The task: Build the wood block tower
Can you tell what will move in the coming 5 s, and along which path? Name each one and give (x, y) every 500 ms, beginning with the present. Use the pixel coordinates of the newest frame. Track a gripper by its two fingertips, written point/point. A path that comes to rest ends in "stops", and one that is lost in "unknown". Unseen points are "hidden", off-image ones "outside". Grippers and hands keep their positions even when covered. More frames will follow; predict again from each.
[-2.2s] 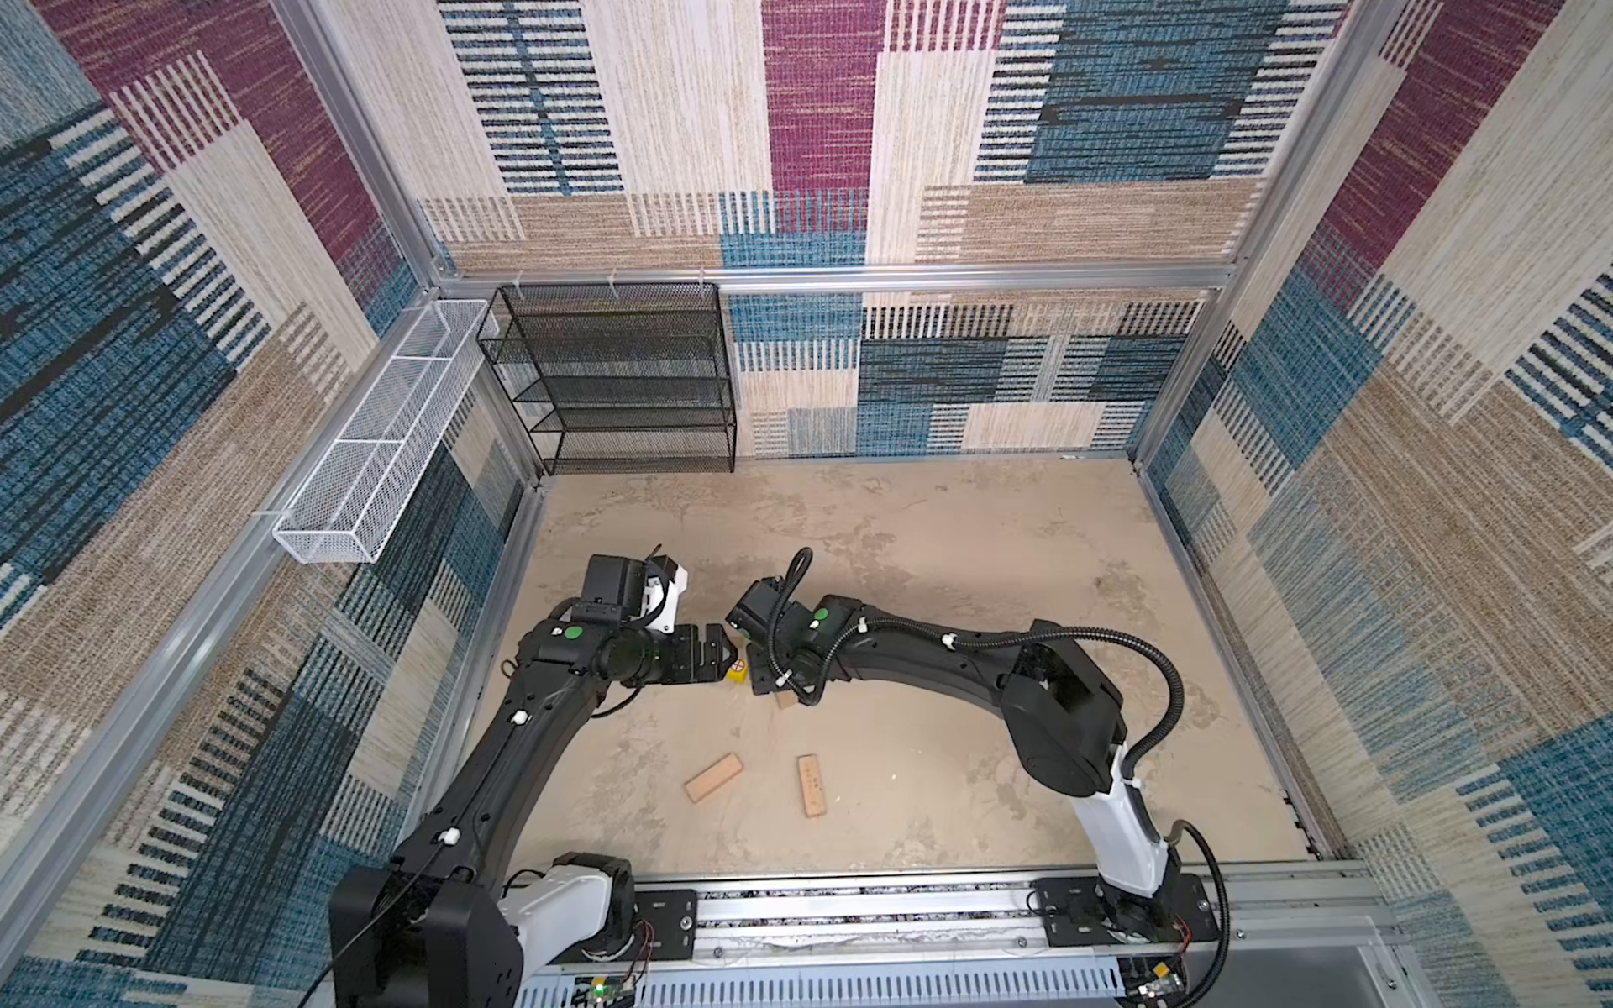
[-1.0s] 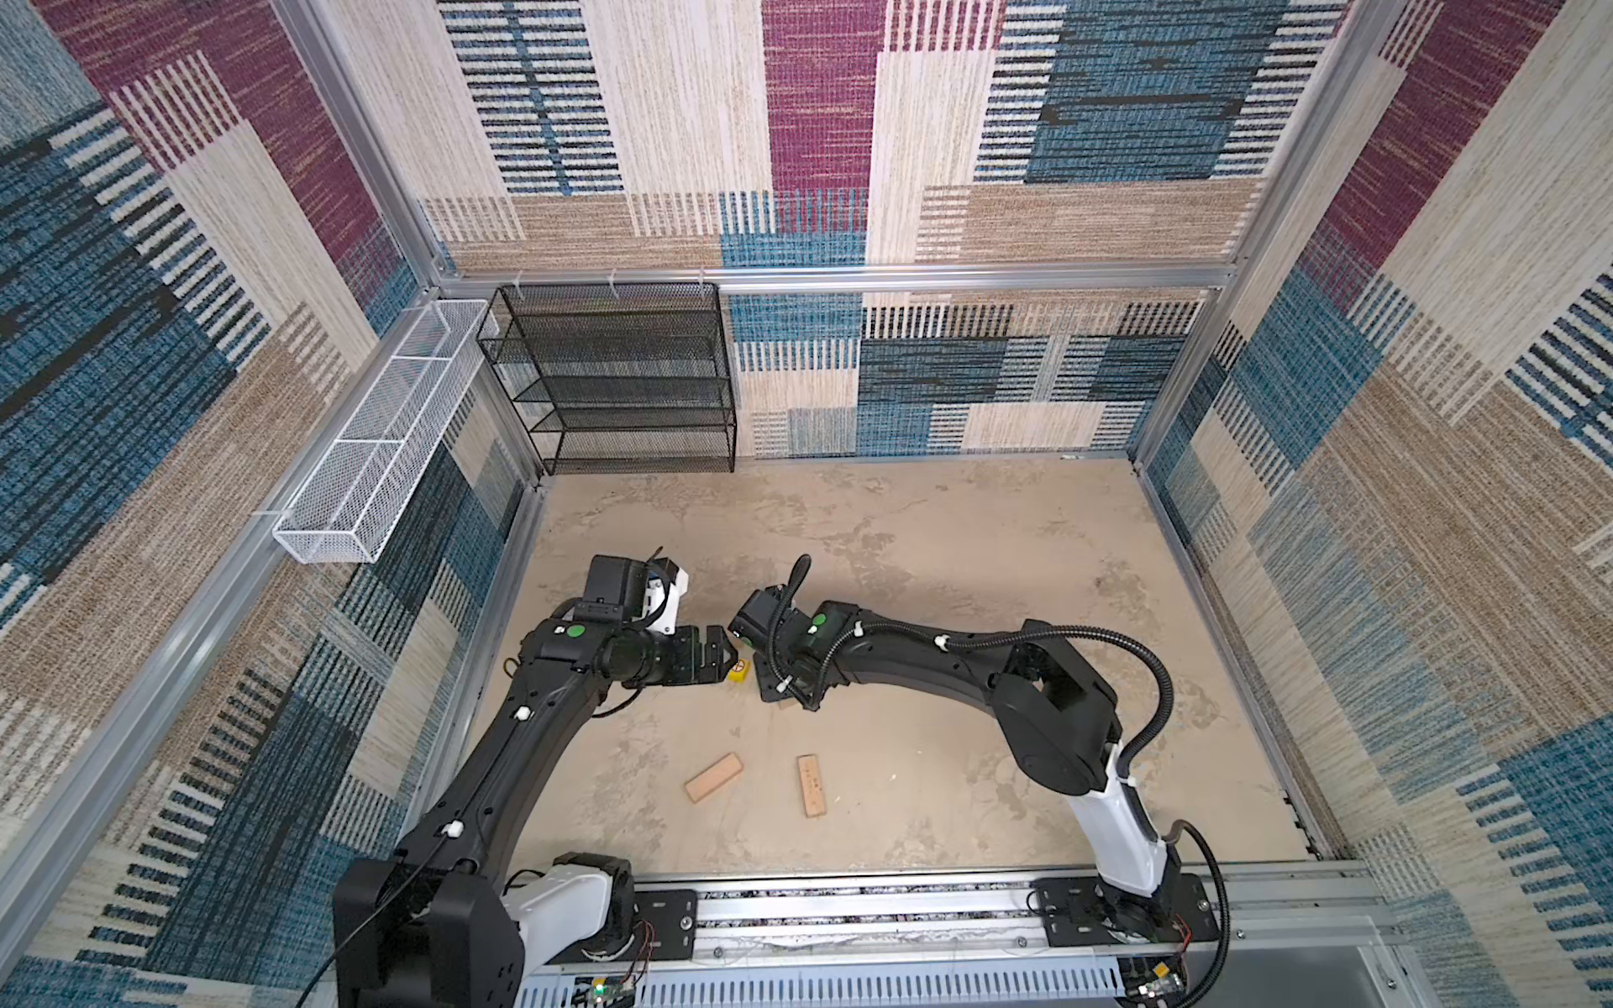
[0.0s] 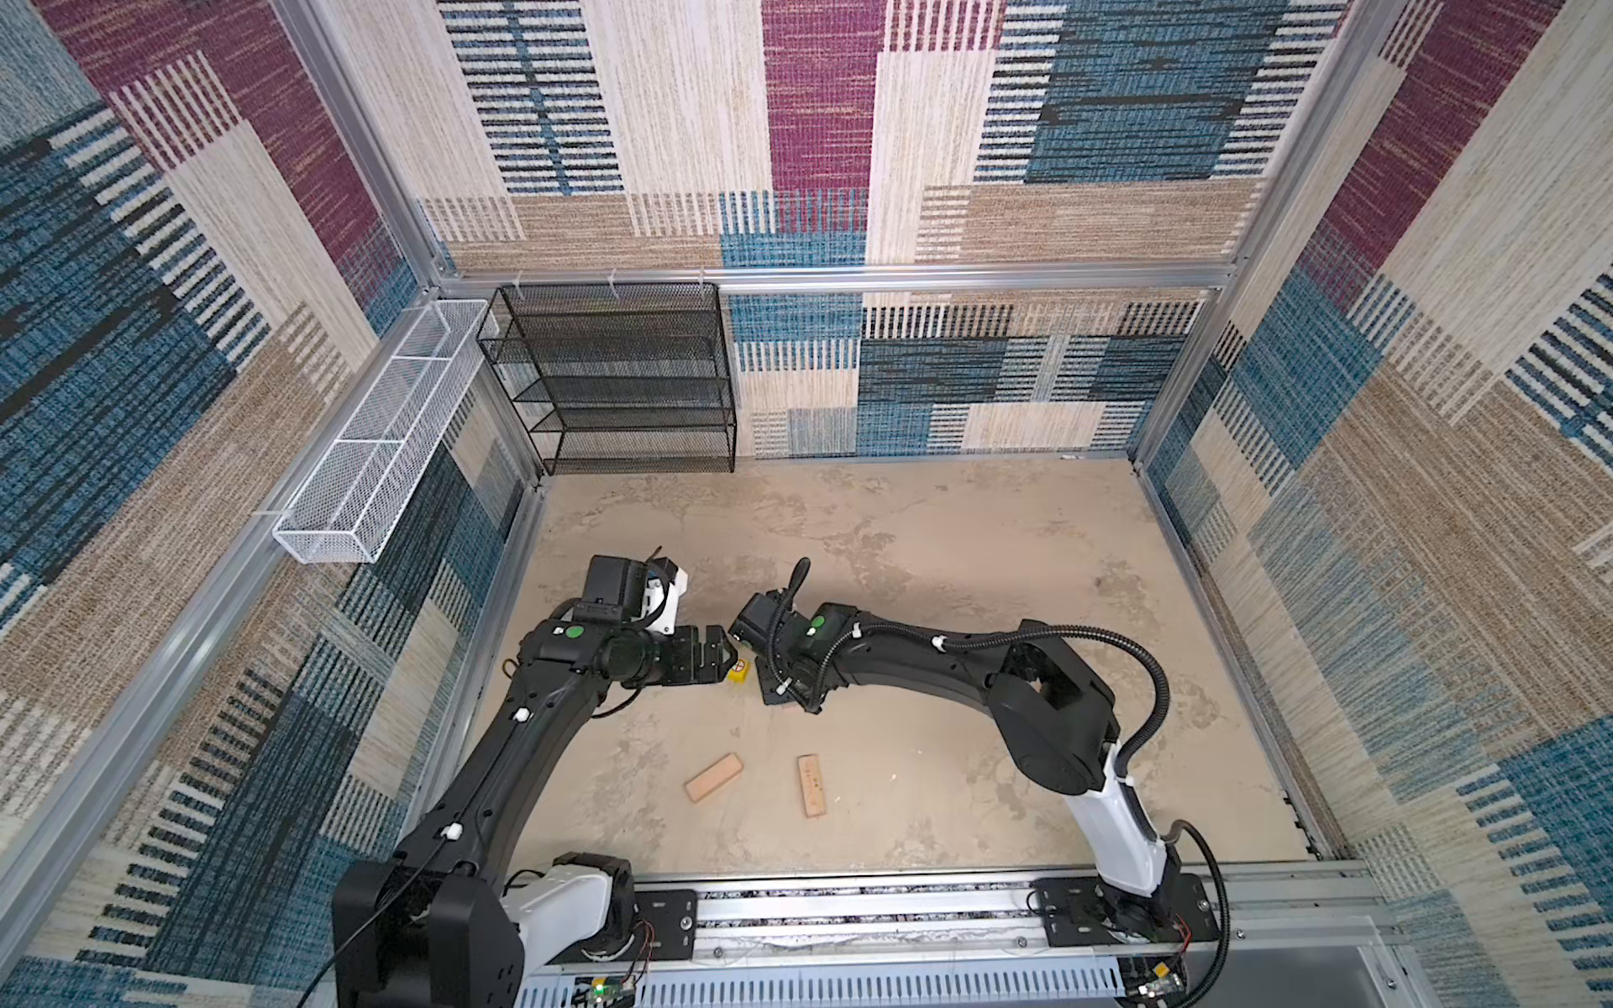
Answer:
robot's left gripper: (674, 663)/(735, 657) (674, 664)/(735, 657) (674, 664)/(735, 658) (676, 670)/(736, 663) (675, 669)/(736, 662) (675, 670)/(736, 662) (676, 670)/(736, 663) (676, 669)/(735, 663) (676, 669)/(735, 663) (688, 672)/(746, 668) (747, 654)/(805, 659)
robot's right gripper: (777, 684)/(796, 679) (780, 684)/(798, 680) (783, 686)/(801, 681) (786, 676)/(804, 672) (794, 680)/(813, 676) (803, 688)/(821, 684) (805, 692)/(823, 688) (808, 696)/(827, 692) (806, 694)/(825, 690) (797, 664)/(816, 660) (836, 651)/(856, 649)

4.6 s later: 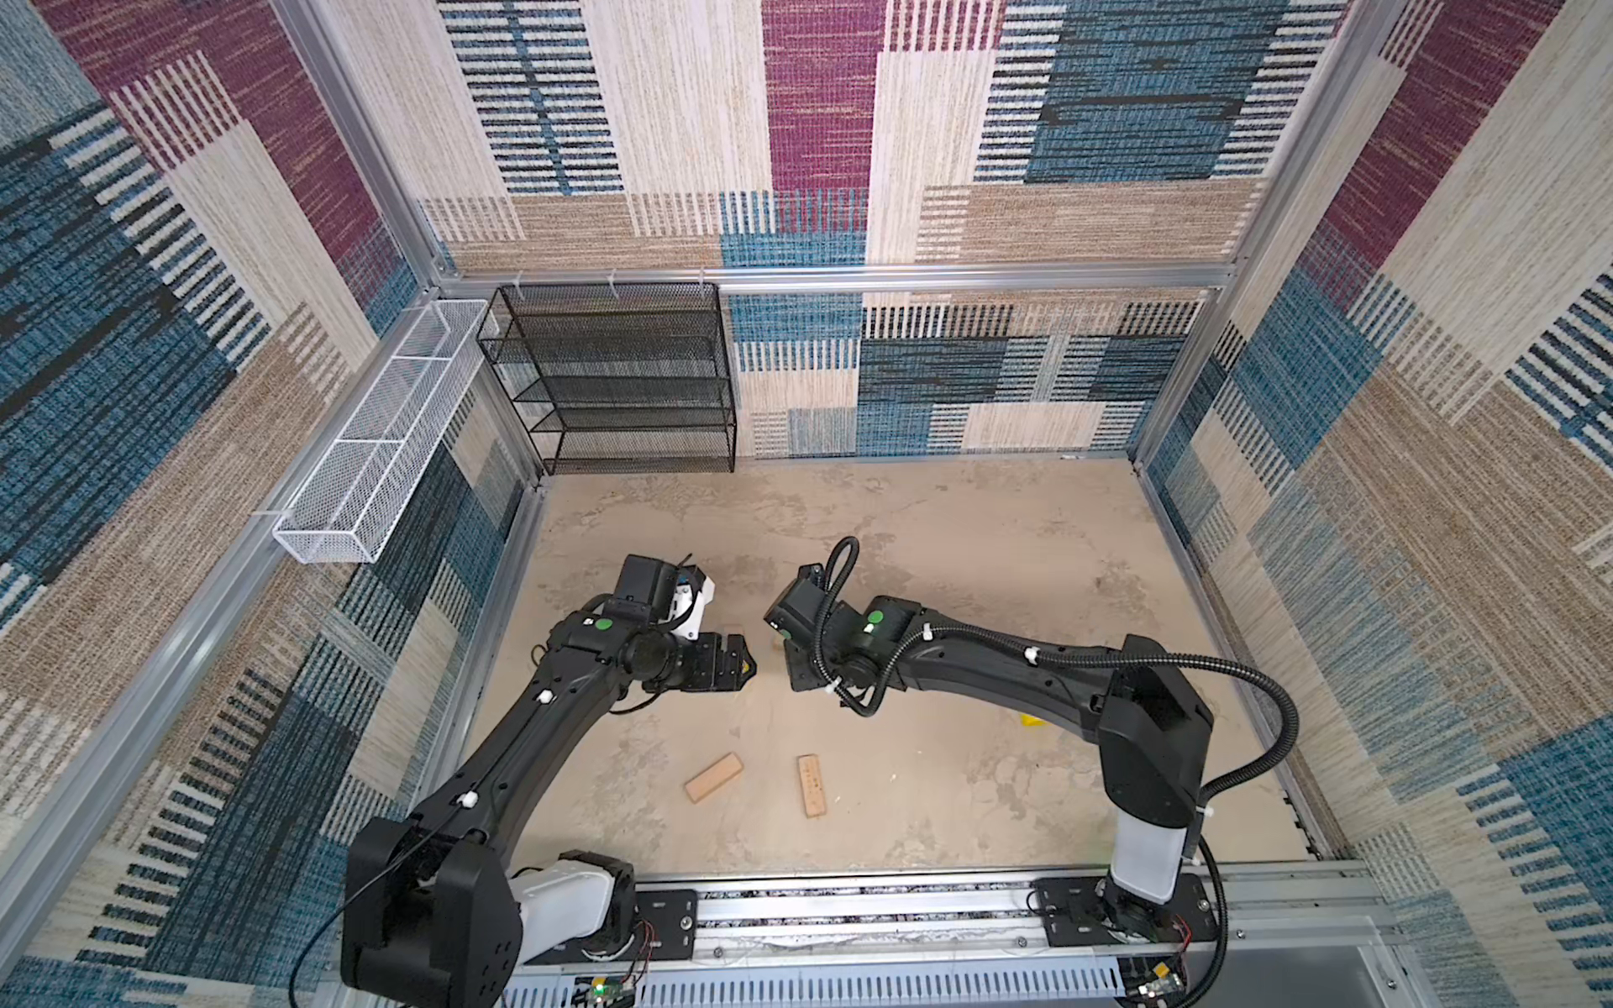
robot's left gripper: (697, 673)/(755, 670) (760, 643)/(818, 650) (793, 634)/(848, 643) stops
robot's right gripper: (801, 661)/(820, 657) (852, 646)/(872, 644) (887, 640)/(907, 640) stops

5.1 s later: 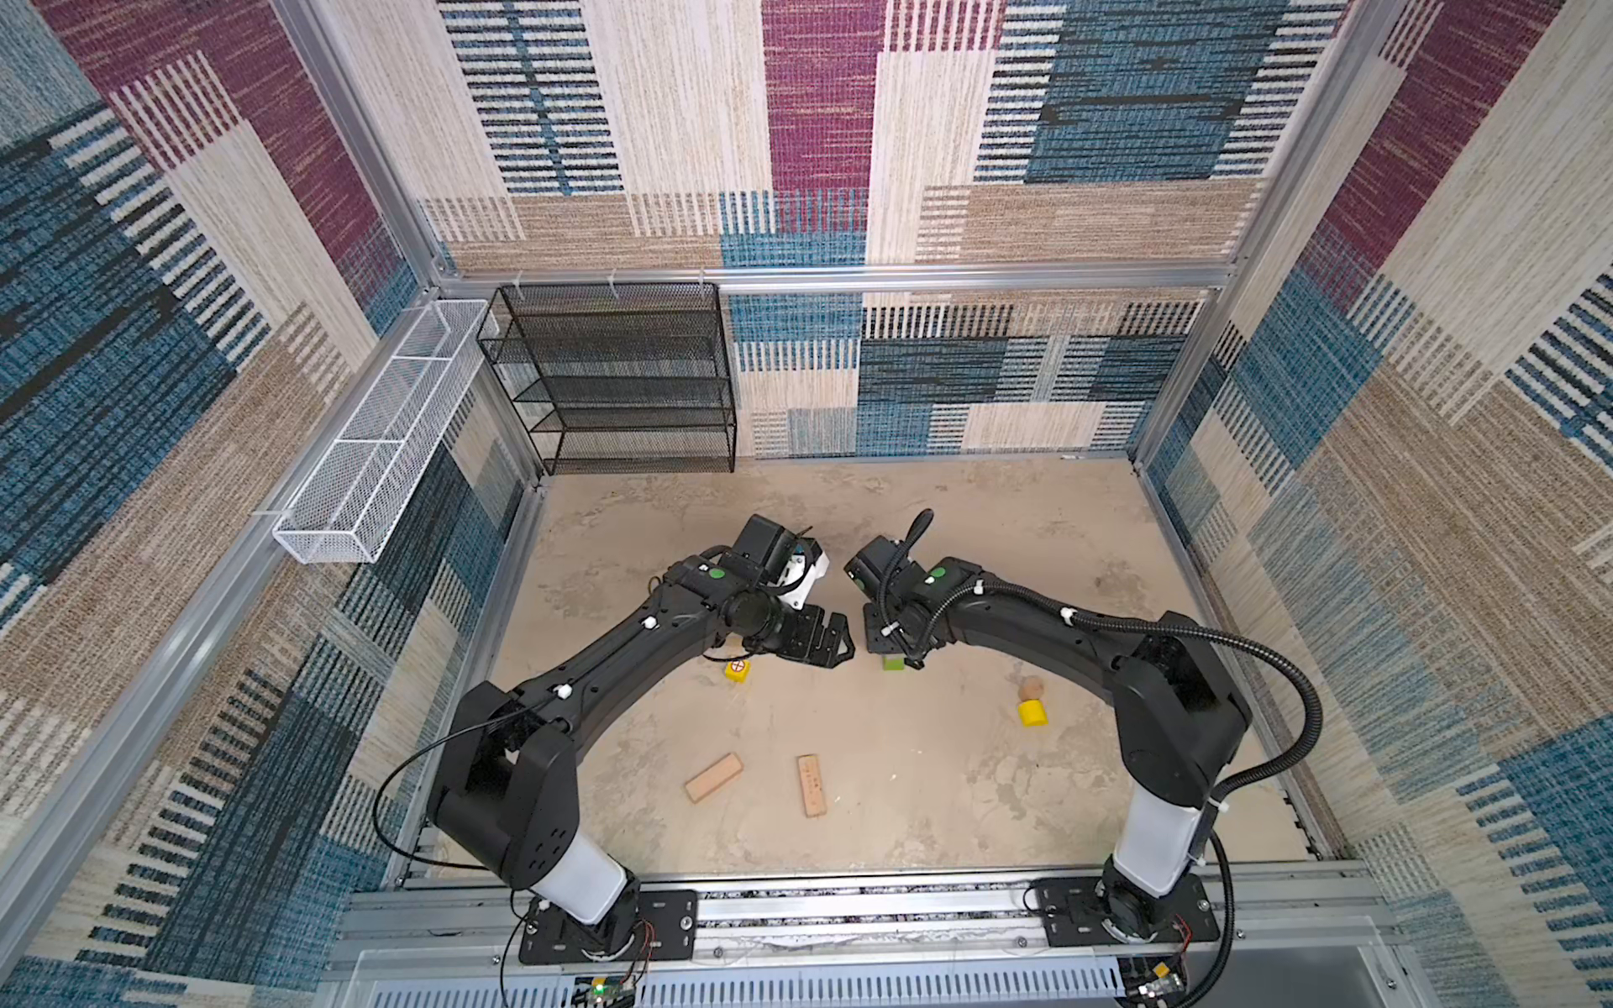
robot's left gripper: (798, 644)/(852, 654) (797, 645)/(852, 655) (797, 645)/(852, 655) (797, 645)/(852, 655) (792, 638)/(848, 648) (769, 623)/(828, 640) (728, 675)/(785, 706) (708, 667)/(767, 695) (696, 658)/(755, 677) (680, 654)/(742, 676) (658, 649)/(725, 670)
robot's right gripper: (883, 635)/(902, 633) (883, 635)/(902, 633) (882, 635)/(905, 633) (874, 634)/(911, 632) (857, 618)/(920, 615) (868, 614)/(933, 614) (838, 656)/(895, 656) (799, 715)/(844, 707) (807, 696)/(849, 687) (745, 679)/(782, 658) (754, 716)/(791, 676)

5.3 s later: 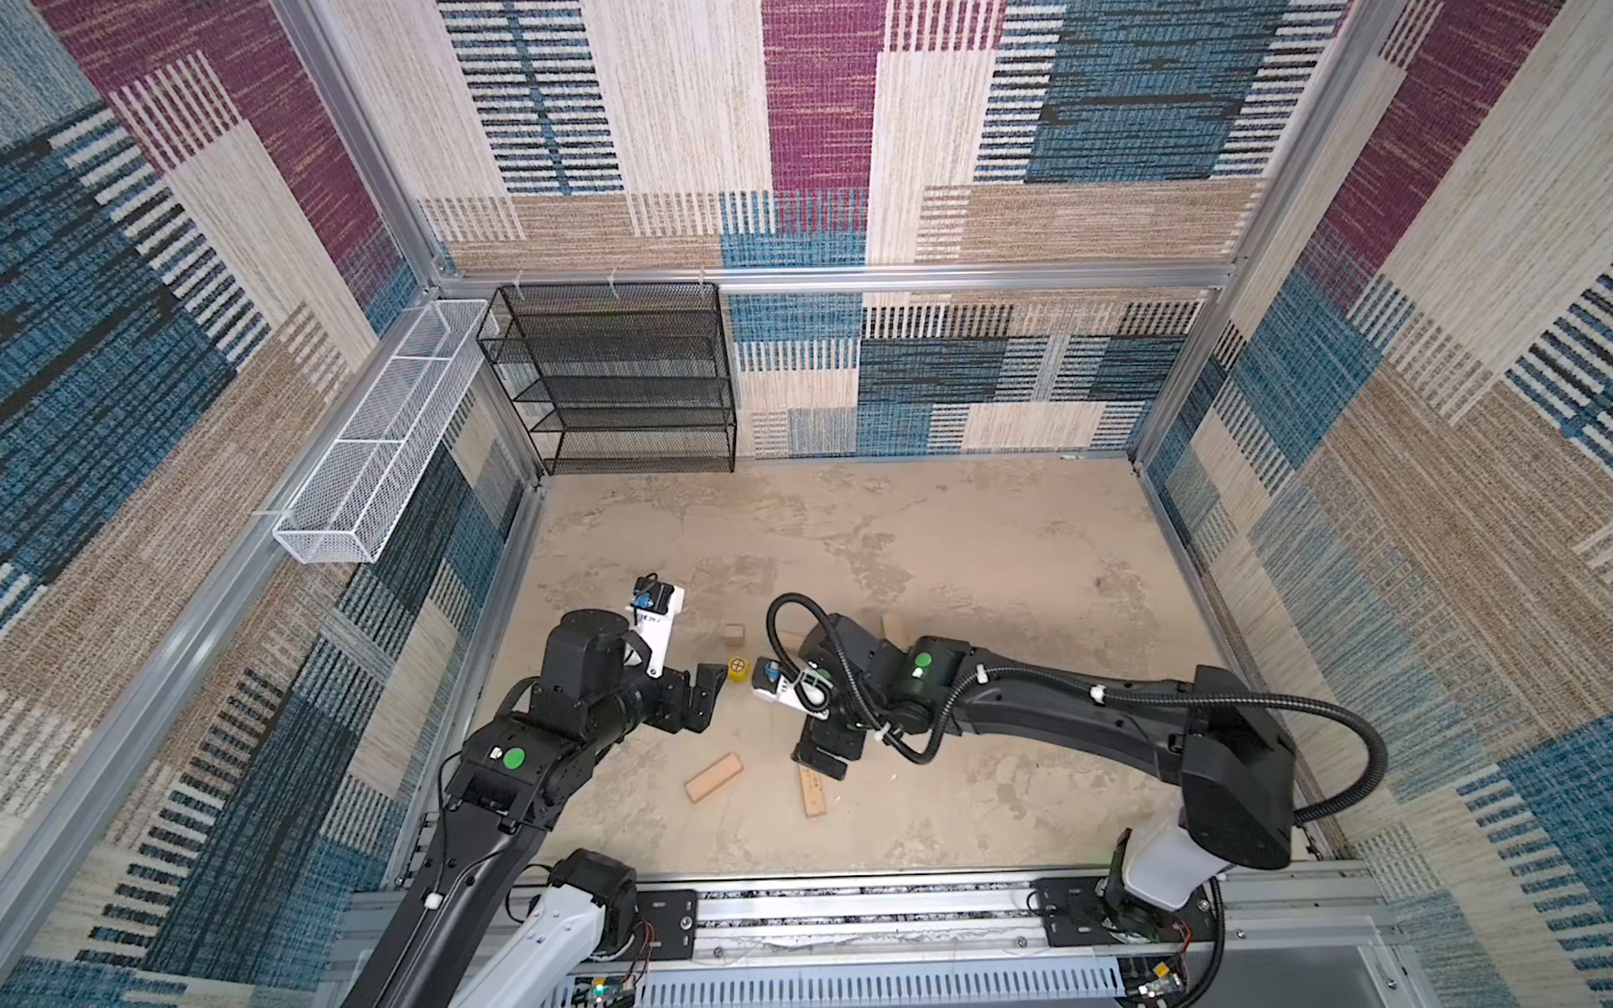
robot's right gripper: (797, 759)/(814, 689) (836, 788)/(828, 715) (831, 802)/(821, 730) (817, 812)/(806, 741) (817, 814)/(807, 749) (818, 811)/(809, 752) stops

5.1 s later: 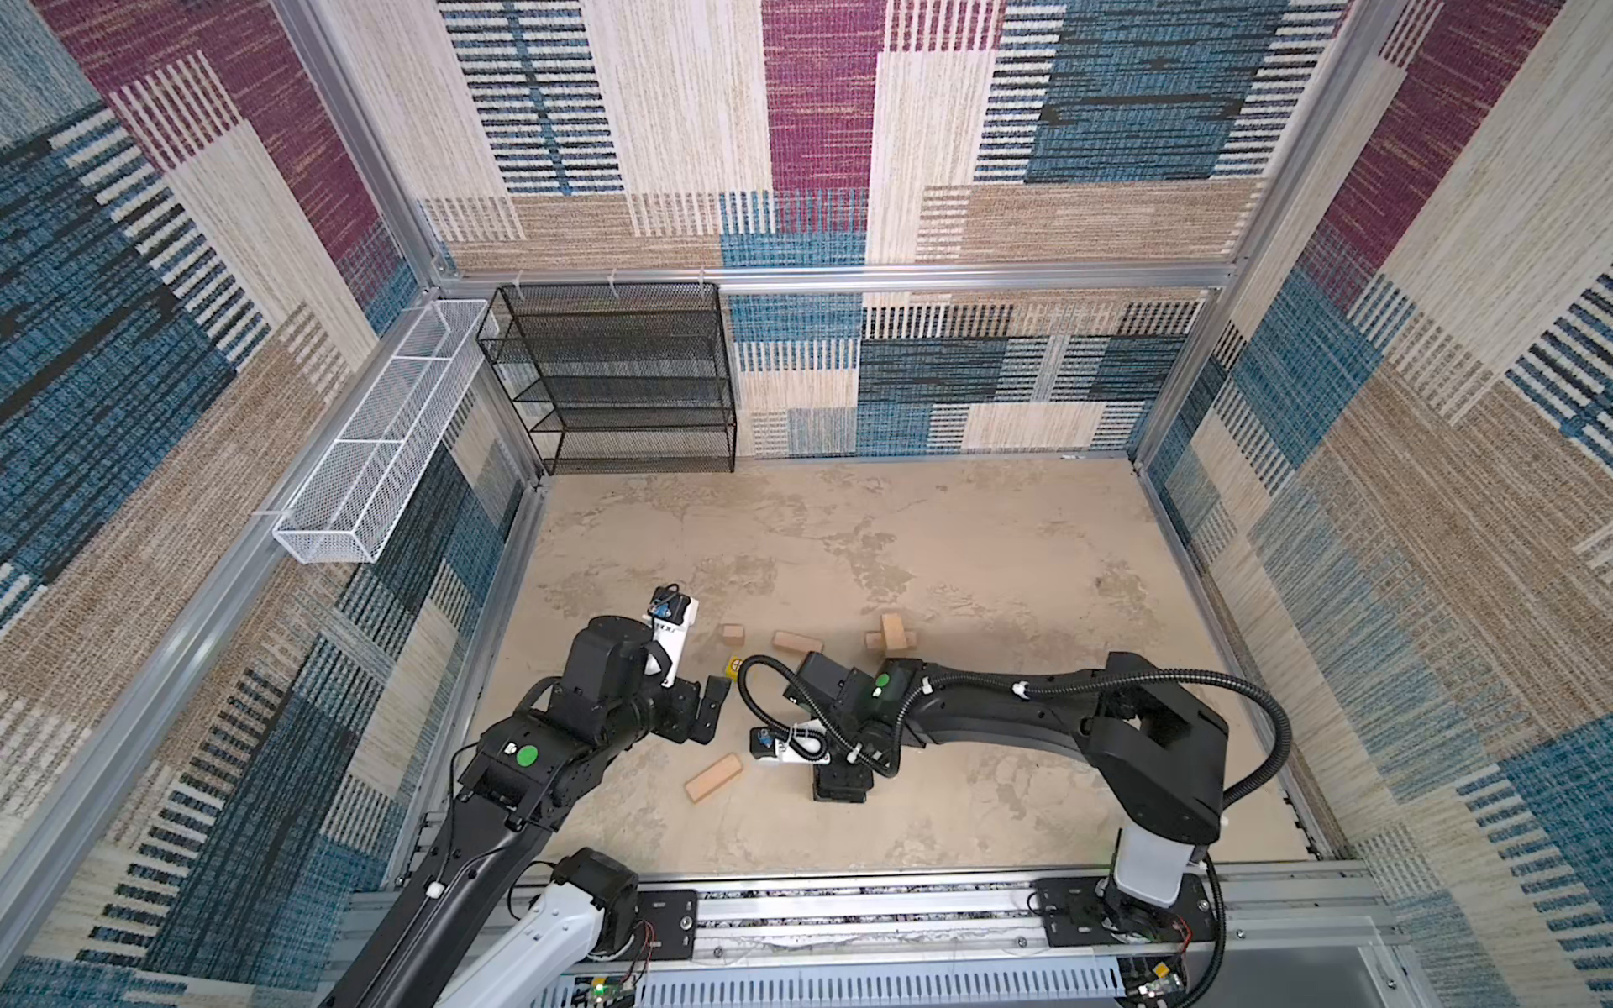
robot's left gripper: (659, 659)/(728, 685) (673, 665)/(740, 693) (685, 668)/(749, 698) (701, 674)/(761, 705) (716, 653)/(778, 678) (747, 637)/(806, 661) (755, 649)/(811, 674) stops
robot's right gripper: (821, 798)/(818, 745) (822, 792)/(831, 738) (826, 773)/(850, 724) (836, 736)/(873, 698) (859, 676)/(905, 654) (874, 657)/(923, 645) (872, 634)/(921, 625) stops

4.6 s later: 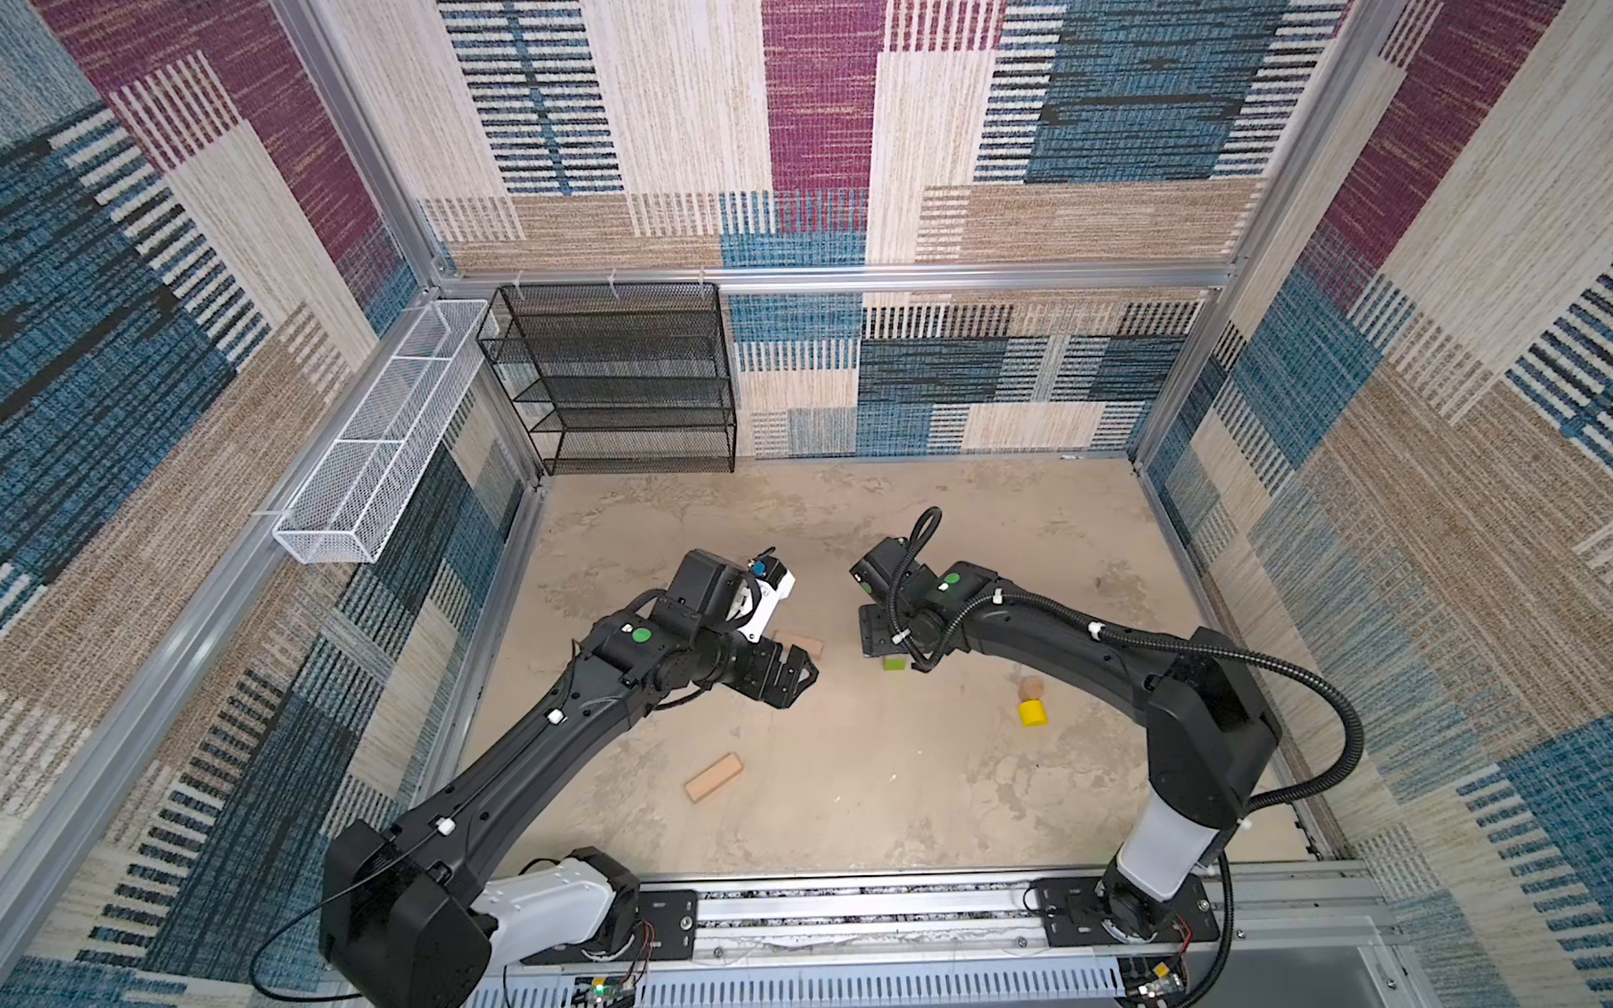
robot's left gripper: (759, 652)/(815, 677) (759, 652)/(815, 677) (759, 652)/(815, 676) (759, 651)/(814, 676) (758, 651)/(813, 675) (751, 646)/(807, 669) (737, 622)/(792, 633) (744, 623)/(794, 631) (739, 619)/(789, 626) (715, 610)/(766, 611) (697, 607)/(749, 607)
robot's right gripper: (871, 634)/(919, 629) (871, 634)/(920, 629) (869, 633)/(917, 628) (869, 633)/(917, 627) (862, 634)/(924, 625) (855, 617)/(919, 610) (857, 594)/(922, 584) (866, 608)/(912, 590) (804, 634)/(840, 589) (773, 657)/(799, 600) (766, 708)/(776, 643)

